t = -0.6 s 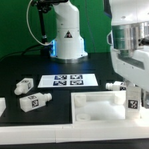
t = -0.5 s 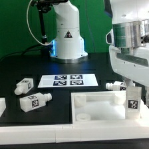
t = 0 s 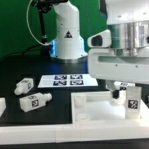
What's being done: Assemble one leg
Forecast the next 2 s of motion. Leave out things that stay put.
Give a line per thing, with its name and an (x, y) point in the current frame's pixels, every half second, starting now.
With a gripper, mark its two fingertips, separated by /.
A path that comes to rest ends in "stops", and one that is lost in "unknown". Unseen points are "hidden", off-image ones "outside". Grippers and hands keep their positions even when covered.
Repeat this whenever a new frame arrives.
gripper: (120, 98)/(147, 102) (124, 100)/(137, 102) (126, 100)/(135, 103) (131, 98)/(130, 104) (130, 97)/(128, 106)

